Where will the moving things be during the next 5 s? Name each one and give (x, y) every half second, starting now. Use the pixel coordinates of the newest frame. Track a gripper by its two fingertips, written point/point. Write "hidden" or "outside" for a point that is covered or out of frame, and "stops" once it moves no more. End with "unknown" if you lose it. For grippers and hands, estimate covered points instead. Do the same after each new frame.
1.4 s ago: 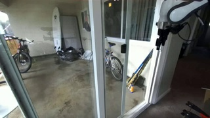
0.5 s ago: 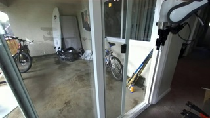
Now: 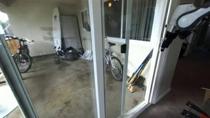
gripper: (166, 48)/(162, 51) (167, 49)/(164, 52) (167, 46)/(164, 47) (171, 42)/(166, 41) (171, 42)/(166, 41) (171, 41)/(166, 40) (172, 38)/(168, 38) (171, 36)/(169, 38) (170, 37)/(167, 37) stops

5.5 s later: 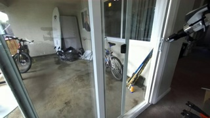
white-framed sliding glass door: (127, 55) (127, 55) (127, 55) (127, 55) (127, 55) (126, 55) (123, 55) (120, 56) (117, 56) (115, 56) (115, 56)
gripper: (169, 42)/(166, 41) (167, 44)/(164, 44) (163, 45)/(161, 45) (161, 45)/(159, 44) (158, 46)/(156, 46) (158, 46)/(155, 47) (156, 48)/(153, 49) (153, 49)/(150, 51) stops

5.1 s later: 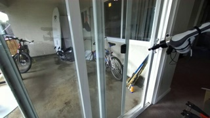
white-framed sliding glass door: (115, 56) (115, 56) (115, 56) (114, 56) (113, 56) (112, 56) (109, 57) (107, 57) (104, 57) (100, 57) (96, 57)
gripper: (151, 47)/(148, 50) (152, 45)/(149, 47) (152, 45)/(149, 48) (152, 46)/(149, 49) (152, 47)/(149, 50) (151, 47)/(148, 51) (150, 48)/(147, 51) (148, 48)/(146, 52) (147, 48)/(145, 52) (145, 50)/(143, 54) (144, 50)/(142, 54)

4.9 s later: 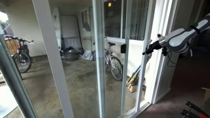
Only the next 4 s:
white-framed sliding glass door: (96, 57) (96, 57) (96, 57) (94, 58) (91, 58) (85, 58) (76, 58) (68, 59) (63, 59)
gripper: (144, 50)/(142, 54) (144, 50)/(143, 54) (145, 49)/(143, 53) (144, 49)/(143, 54) (144, 49)/(142, 54) (142, 50)/(141, 56) (139, 51)/(138, 57) (135, 51)/(134, 58) (129, 51)/(130, 60)

